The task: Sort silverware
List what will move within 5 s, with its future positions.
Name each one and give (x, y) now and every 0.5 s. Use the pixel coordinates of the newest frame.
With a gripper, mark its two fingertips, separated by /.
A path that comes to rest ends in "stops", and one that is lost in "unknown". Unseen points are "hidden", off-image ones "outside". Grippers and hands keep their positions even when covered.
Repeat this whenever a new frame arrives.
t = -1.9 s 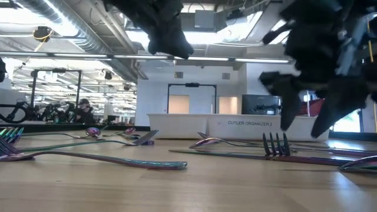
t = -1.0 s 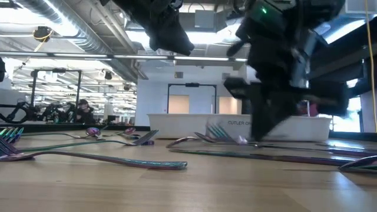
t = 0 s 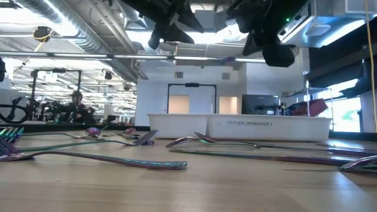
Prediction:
iridescent fork: (250, 55) (246, 48) (246, 47) (247, 46) (248, 44) (249, 42) (242, 57) (236, 83) (240, 96) (249, 100) (250, 109)
robot's left gripper: (195, 41)/(203, 33) (193, 49)/(201, 39) (207, 57)/(214, 44) (215, 55)/(221, 41) (217, 48)/(218, 45) (218, 44)/(218, 44) (212, 56)/(212, 56) (213, 83)/(213, 83) (210, 89)/(210, 89) (228, 95)/(228, 95) (228, 102)/(228, 102)
robot's right gripper: (244, 55)/(244, 55) (248, 46)/(248, 46) (246, 43)/(246, 43) (243, 44)/(243, 44) (243, 44)/(243, 44) (244, 41)/(244, 40) (267, 35)/(271, 30) (290, 37)/(297, 33) (300, 54)/(307, 49) (294, 53)/(302, 49) (292, 52)/(300, 48)

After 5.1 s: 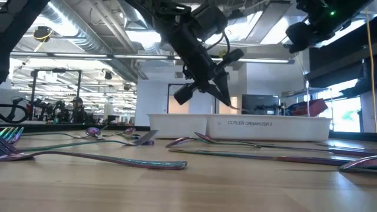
iridescent spoon: (211, 143) (211, 143) (211, 143) (211, 143) (211, 143) (211, 143) (211, 143) (210, 142) (210, 142) (209, 142) (211, 125)
robot's left gripper: (228, 103)/(228, 103) (227, 105)/(227, 105) (229, 105)/(231, 103) (221, 112)/(228, 107) (215, 114)/(223, 110) (210, 108)/(217, 105) (195, 64)/(202, 61) (171, 88)/(177, 79) (135, 123)/(138, 121) (149, 120)/(150, 118) (157, 115)/(158, 118)
robot's right gripper: (290, 51)/(299, 47) (288, 51)/(297, 46) (288, 51)/(297, 47) (288, 51)/(297, 47) (287, 50)/(295, 46) (286, 49)/(295, 46) (251, 50)/(252, 50) (206, 90)/(197, 86) (200, 130)/(193, 127) (197, 146)/(194, 143) (194, 117)/(194, 117)

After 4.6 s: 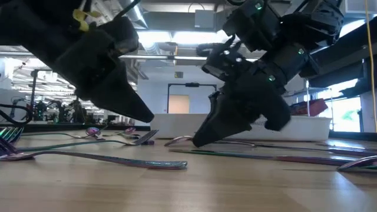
iridescent spoon: (209, 142) (211, 121) (214, 101) (213, 102) (210, 102) (207, 106) (221, 86) (239, 67) (239, 95) (239, 114) hidden
robot's left gripper: (152, 119)/(153, 118) (159, 111)/(159, 114) (175, 89)/(174, 95) (167, 100)/(164, 107) (179, 88)/(177, 96) (183, 91)/(183, 92) (189, 84)/(189, 84) (213, 66)/(213, 66) (219, 88)/(219, 88) (222, 115)/(222, 115) (219, 116)/(219, 116)
robot's right gripper: (194, 143)/(194, 143) (195, 108)/(195, 109) (200, 96)/(200, 96) (202, 100)/(202, 100) (195, 97)/(195, 97) (196, 98)/(196, 98) (202, 78)/(202, 80) (228, 42)/(231, 46) (250, 39)/(253, 38) (253, 48)/(255, 46) (256, 52)/(258, 50)

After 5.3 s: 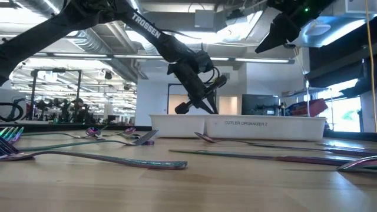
iridescent fork: (232, 141) (232, 141) (232, 141) (232, 141) (232, 141) (232, 141) (232, 141) (232, 141) (231, 140) (227, 138) (221, 140)
robot's left gripper: (218, 118)/(218, 118) (214, 120)/(214, 120) (213, 121)/(217, 118) (204, 101)/(211, 96) (173, 31)/(179, 27) (165, 58)/(172, 51) (131, 112)/(133, 110) (141, 113)/(140, 113) (149, 107)/(149, 106) (165, 67)/(169, 59) (168, 52)/(172, 43)
robot's right gripper: (256, 52)/(257, 50) (256, 52)/(258, 51) (256, 52)/(258, 51) (255, 52)/(257, 51) (253, 49)/(254, 48) (231, 54)/(231, 56) (228, 91)/(228, 90) (227, 122)/(229, 120) (221, 145)/(223, 142) (211, 96)/(211, 96) (235, 72)/(234, 73)

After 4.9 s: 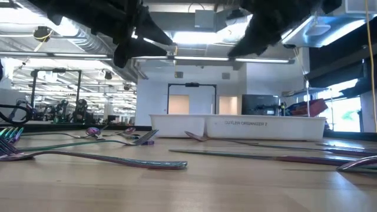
iridescent fork: (221, 140) (221, 140) (221, 140) (217, 139) (221, 140) (222, 140) (225, 111) (227, 88) (228, 90) (233, 105) hidden
robot's left gripper: (168, 52)/(172, 44) (166, 58)/(170, 49) (164, 62)/(168, 54) (164, 64)/(168, 57) (164, 64)/(168, 57) (164, 64)/(168, 57) (155, 78)/(161, 69) (155, 87)/(163, 76) stops
robot's right gripper: (229, 57)/(228, 58) (228, 122)/(228, 123) (217, 145)/(219, 144) (207, 137)/(207, 137) (213, 142)/(214, 141) (216, 144)/(216, 144) (221, 113)/(221, 113) (226, 89)/(226, 89) (220, 91)/(220, 91) (228, 112)/(228, 112) (225, 122)/(225, 121)

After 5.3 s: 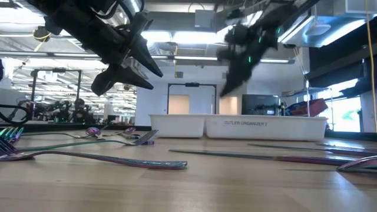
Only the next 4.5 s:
iridescent spoon: (364, 164) (364, 164) (364, 164) (364, 164) (364, 164) (365, 165) (364, 164) (359, 162) (356, 161) (343, 109)
robot's left gripper: (154, 87)/(162, 77) (151, 91)/(159, 81) (149, 90)/(154, 78) (143, 86)/(142, 74) (138, 87)/(135, 75) (137, 85)/(134, 73) (135, 84)/(131, 72) (135, 84)/(130, 71) (135, 84)/(130, 72) (138, 76)/(132, 63)
robot's right gripper: (219, 98)/(220, 98) (263, 109)/(260, 111) outside outside outside outside outside outside outside outside

